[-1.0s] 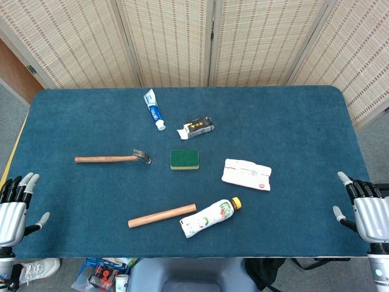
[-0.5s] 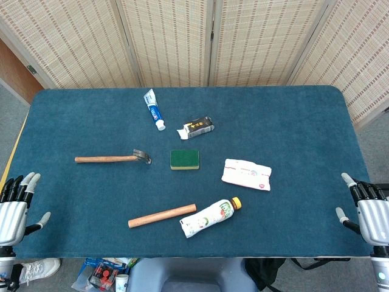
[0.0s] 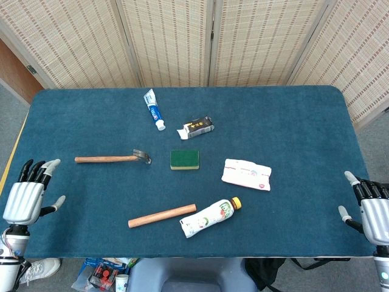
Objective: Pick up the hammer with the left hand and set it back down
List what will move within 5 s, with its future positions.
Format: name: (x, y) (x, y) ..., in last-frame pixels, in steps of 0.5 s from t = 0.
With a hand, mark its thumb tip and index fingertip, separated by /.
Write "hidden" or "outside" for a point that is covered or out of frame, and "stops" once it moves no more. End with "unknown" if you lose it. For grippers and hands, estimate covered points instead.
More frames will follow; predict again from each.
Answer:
wooden-handled claw hammer: (116, 158) (116, 158) (116, 158) (116, 158) (116, 158) (116, 158) (116, 158) (115, 159) (118, 155) (135, 148) (146, 151)
left robot hand: (64, 196)/(60, 161) (87, 182)/(88, 148) (106, 172)/(109, 142) (115, 169)/(119, 144) (119, 168)/(122, 148) (122, 166)/(125, 150) (123, 164)/(126, 150) (123, 162)/(126, 151) (130, 155)/(131, 147) (146, 150)/(148, 141) (158, 154)/(161, 146)
right robot hand: (340, 206)/(346, 172) (341, 207)/(346, 172) (343, 207)/(348, 173) (346, 209)/(352, 174) (348, 209)/(355, 174) (349, 210)/(357, 175) (351, 210)/(359, 175) (351, 210)/(359, 176) (350, 210)/(359, 176) (345, 210)/(352, 175) (348, 211)/(355, 176)

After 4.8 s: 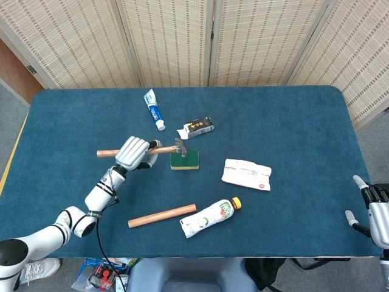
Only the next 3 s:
wooden-handled claw hammer: (145, 150) (148, 153) (145, 148) (148, 154) (126, 151) (125, 155) (125, 163)
left robot hand: (157, 153)/(160, 144) (160, 156)/(163, 148) (157, 151)/(160, 142) (160, 156)/(163, 148) (140, 152)/(142, 144) (137, 161)/(141, 137) (108, 167)/(109, 137)
right robot hand: (347, 211)/(354, 176) (349, 211)/(356, 176) (348, 211)/(356, 176) (348, 211)/(356, 176) (344, 210)/(350, 175) (342, 209)/(348, 175) (342, 211)/(346, 178)

